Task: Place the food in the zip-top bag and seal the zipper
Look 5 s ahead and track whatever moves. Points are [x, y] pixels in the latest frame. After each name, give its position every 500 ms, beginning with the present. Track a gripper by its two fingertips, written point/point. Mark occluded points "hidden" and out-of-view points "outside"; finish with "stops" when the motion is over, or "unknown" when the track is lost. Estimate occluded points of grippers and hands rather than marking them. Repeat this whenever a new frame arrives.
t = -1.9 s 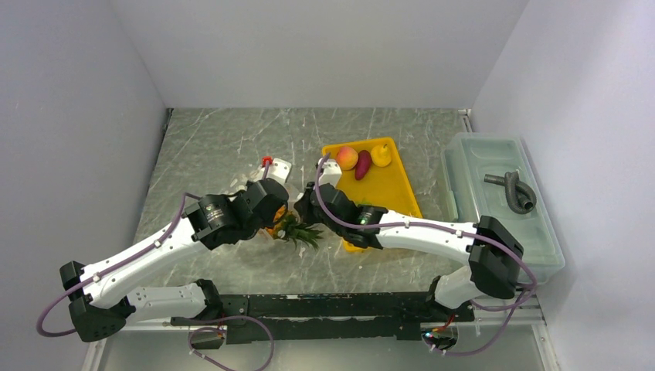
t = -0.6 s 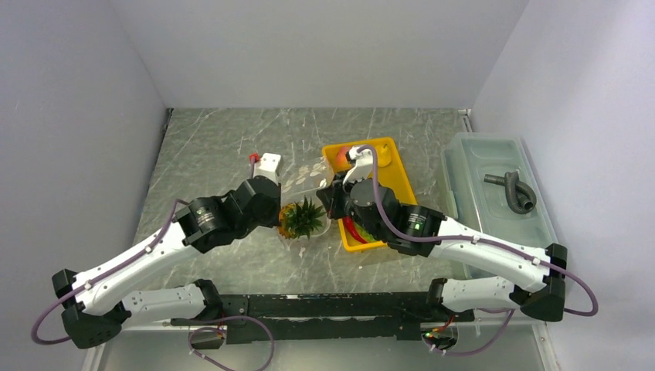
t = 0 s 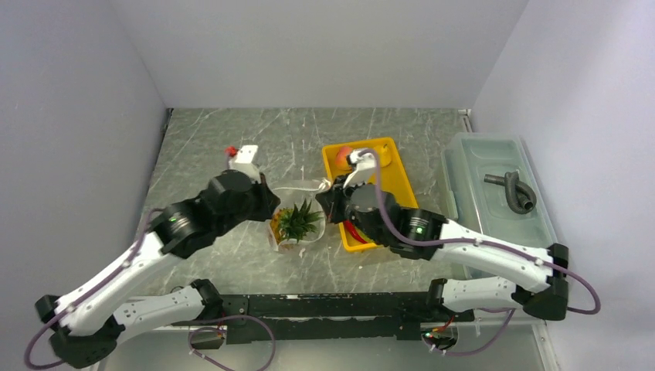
robot's left gripper: [279, 200]/[279, 200] [287, 200]/[287, 200] [294, 223]/[294, 223] [285, 199]/[285, 199] [276, 208]/[276, 208] [265, 213]/[265, 213] [263, 220]/[263, 220] [266, 217]/[266, 217] stops
robot's right gripper: [319, 194]/[319, 194] [327, 201]/[327, 201] [332, 222]/[332, 222] [328, 202]/[328, 202] [324, 196]/[325, 196] [305, 194]/[306, 194] [305, 218]/[305, 218] [322, 195]/[348, 184] [326, 170]/[352, 168] [316, 186]/[338, 186] [318, 191]/[318, 191]

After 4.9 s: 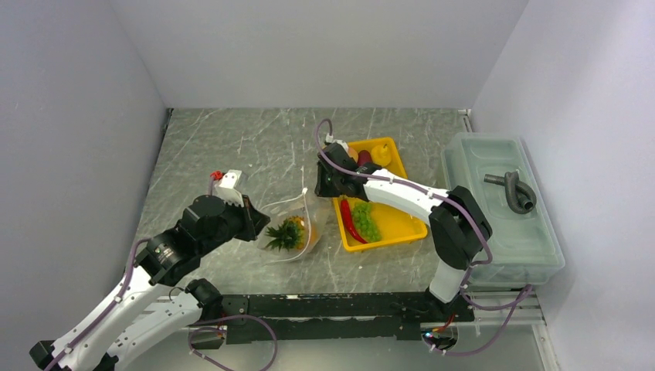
toy pineapple: [291, 234] [290, 211] [285, 219] [277, 222] [267, 222] [266, 223] [267, 224] stops
clear zip-top bag with white dots: [291, 225] [289, 212] [287, 216] [281, 216] [272, 216] [270, 217] stops
robot's left gripper: [269, 218]/[269, 218] [261, 214]/[261, 214] [253, 210]/[253, 210] [252, 208]/[252, 208] [250, 199]/[250, 199] [260, 199]/[260, 199] [270, 202]/[270, 202] stops
robot's right gripper: [317, 192]/[320, 192] [318, 162]/[318, 162] [315, 162]/[315, 162] [308, 171]/[308, 171] [297, 174]/[298, 173] [291, 176]/[300, 175] [311, 165]/[325, 164] [304, 193]/[309, 192] [285, 212]/[285, 212] [290, 209]/[290, 209] [292, 211]/[306, 208]

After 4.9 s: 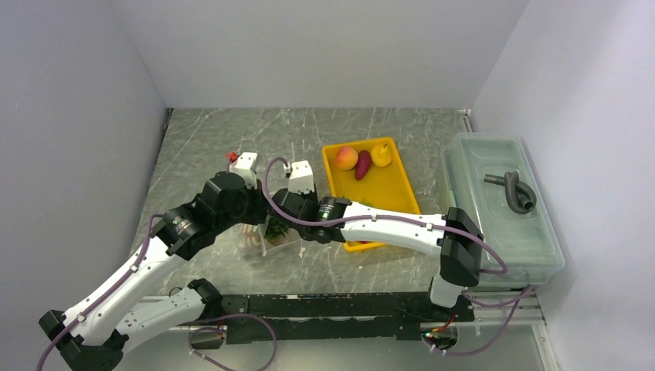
robot's right gripper: [292, 211]/[305, 208] [287, 210]/[305, 206] [280, 205]/[291, 202] [276, 215]/[280, 213] [266, 239]/[268, 238] [260, 238]/[267, 235] [281, 216]/[292, 212] [327, 175]/[350, 173] [336, 168]/[364, 168] [338, 156]/[364, 159] [339, 154]/[363, 158]

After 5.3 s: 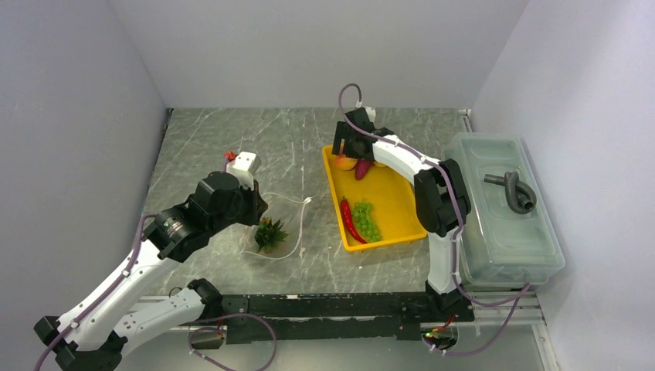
toy peach: [346, 159] [346, 159] [346, 159] [346, 152] [330, 168] [301, 198] [279, 216] hidden hidden hidden hidden
robot's right gripper: [337, 152]/[360, 156] [338, 155]/[358, 158] [338, 156]/[357, 159] [345, 144]/[364, 148] [327, 162]/[347, 159] [297, 202]/[317, 189] [273, 217]/[294, 201] [274, 213]/[295, 198] [277, 205]/[298, 191] [275, 203]/[296, 190] [272, 203]/[299, 188]

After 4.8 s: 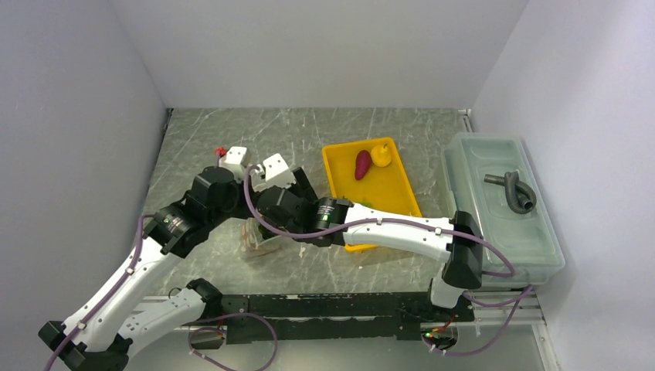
toy peach: hidden [288, 220] [291, 228] [290, 232] [290, 231] [291, 229] [290, 230] [289, 232] [287, 233] stops
robot's right gripper: [273, 203]/[299, 188] [272, 204]/[299, 189] [288, 194]/[314, 184] [288, 221]/[297, 215] [285, 240]/[293, 234] [288, 240]/[296, 235] [287, 227]/[296, 222] [279, 228]/[302, 216] [278, 234]/[302, 223] stops

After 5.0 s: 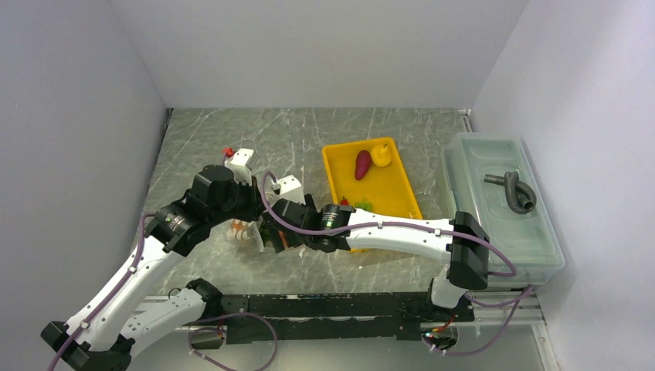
toy pineapple: [253, 230] [257, 230] [260, 230] [262, 231] [260, 234] [256, 250] [246, 245] [244, 237] [249, 237] [253, 235] [256, 233]
clear zip-top bag with white dots: [261, 224] [265, 224] [267, 224] [267, 226] [265, 229] [261, 243] [254, 239] [254, 231] [259, 228] [262, 227] [263, 224]
toy peach: [283, 235] [278, 217] [283, 209] [282, 202] [279, 200] [277, 209] [276, 240] [280, 247] [278, 226] [271, 211] [272, 208]
robot's right gripper: [277, 237]/[302, 225] [281, 223]/[308, 211] [275, 206]/[302, 197] [273, 198]/[299, 190] [270, 199]/[294, 192] [266, 212]/[288, 202] [268, 244]/[288, 227] [275, 258]/[295, 240] [272, 226]/[296, 211] [268, 216]/[292, 204] [267, 208]/[292, 200]

